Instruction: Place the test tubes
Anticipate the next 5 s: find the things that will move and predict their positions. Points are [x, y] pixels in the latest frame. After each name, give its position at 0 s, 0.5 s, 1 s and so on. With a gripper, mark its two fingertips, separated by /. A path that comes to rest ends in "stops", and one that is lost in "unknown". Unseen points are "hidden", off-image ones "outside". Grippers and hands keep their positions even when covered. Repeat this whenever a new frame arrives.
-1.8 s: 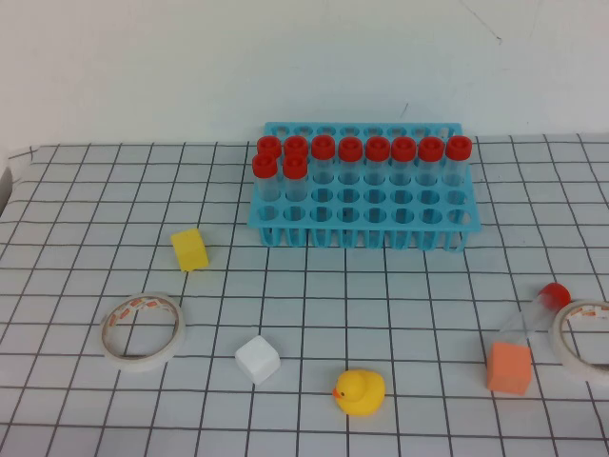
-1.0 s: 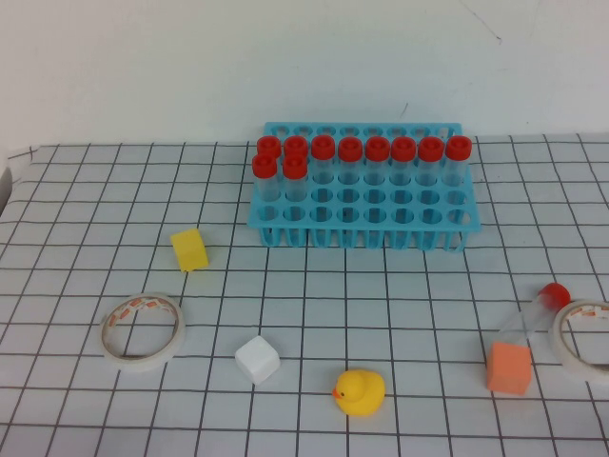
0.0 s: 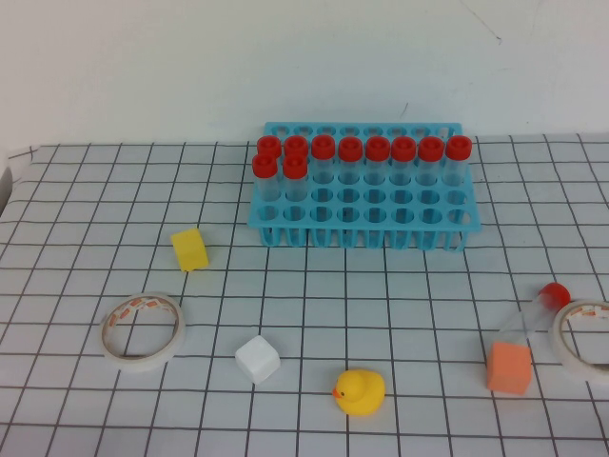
clear test tube with red cap: [532, 314] [532, 314] [532, 314] [532, 314] [532, 314] [532, 314] [532, 314] [532, 314] [521, 312] [518, 309] [524, 308]
right gripper: outside outside outside outside outside outside [514, 314]/[517, 327] [509, 319]/[528, 331] [497, 312]/[527, 326] [495, 310]/[526, 321] [503, 317]/[534, 322]

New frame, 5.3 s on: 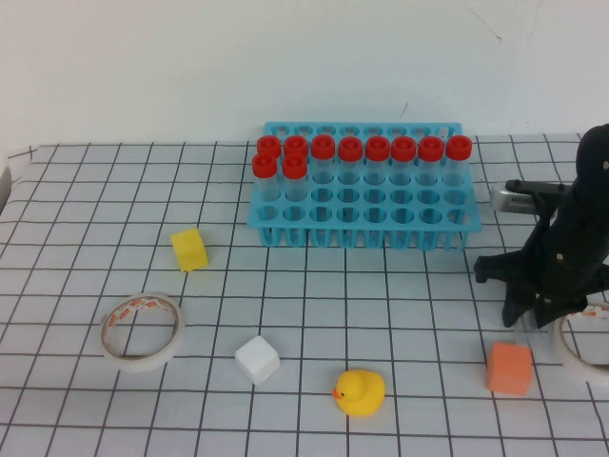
clear test tube with red cap: [528, 307] [539, 283] hidden [462, 248] [364, 295] [333, 320] [320, 337] [312, 342] [313, 343] [291, 316] [249, 297]
left gripper: outside outside outside outside [147, 300]/[159, 315] [258, 275]/[292, 303] [291, 252]/[361, 305] [305, 272]/[350, 307] [309, 273]/[352, 308] [284, 240]/[330, 279] [241, 220]/[290, 262]
right gripper: [507, 322]/[540, 323] [533, 306]/[561, 303] outside [438, 272]/[469, 249] [341, 324]/[373, 294] [315, 353]/[348, 318] [309, 377]/[341, 338] [297, 384]/[336, 345] [299, 388]/[335, 345] [390, 383]/[416, 325] outside

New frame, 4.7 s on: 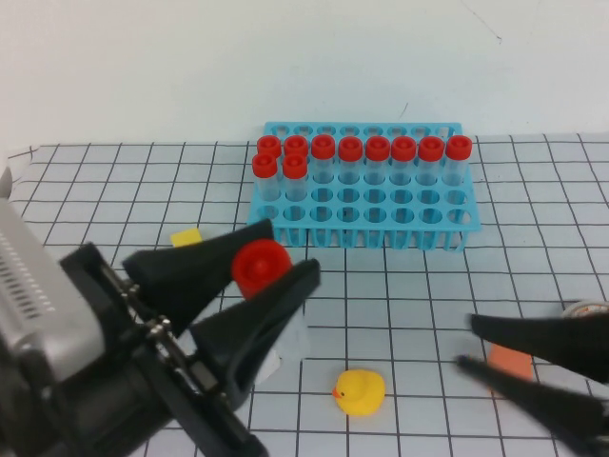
clear test tube with red cap: [277, 305] [231, 292] [192, 283] [183, 289] [182, 289] [176, 282] [181, 265] [252, 255] [261, 202] [282, 176] [304, 150]
left gripper: [268, 228]/[316, 269] [222, 214]/[273, 257] [183, 205]/[236, 248] [175, 212]/[226, 251] [173, 212]/[224, 251] [172, 205]/[222, 246] [185, 189]/[235, 229] [239, 178]/[289, 216] [245, 133]/[289, 152] [264, 116]/[304, 129] [282, 100]/[318, 105]

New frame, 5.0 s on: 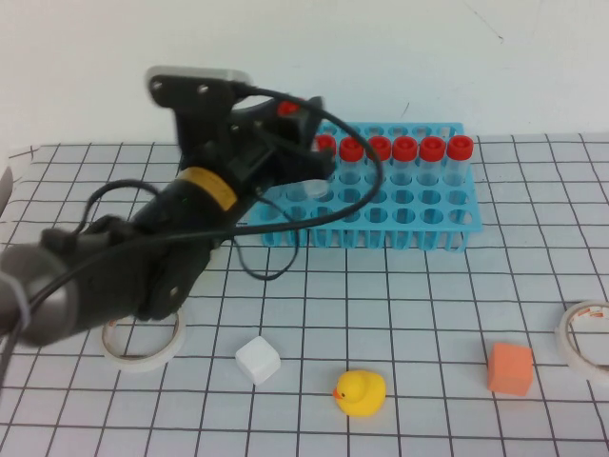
clear test tube with red cap: [304, 150] [314, 153] [320, 153] [318, 151] [323, 156] [324, 161] [322, 162] [320, 163] [320, 170] [321, 179] [321, 187]
left gripper: [282, 100]/[318, 105] [299, 106]/[331, 116] [311, 110]/[340, 123] [309, 107]/[338, 119] [316, 113]/[345, 125] [320, 120]/[348, 131] [316, 121]/[344, 133] [313, 123]/[341, 134] [305, 94]/[332, 104] [295, 58]/[322, 66] [286, 21]/[311, 28]

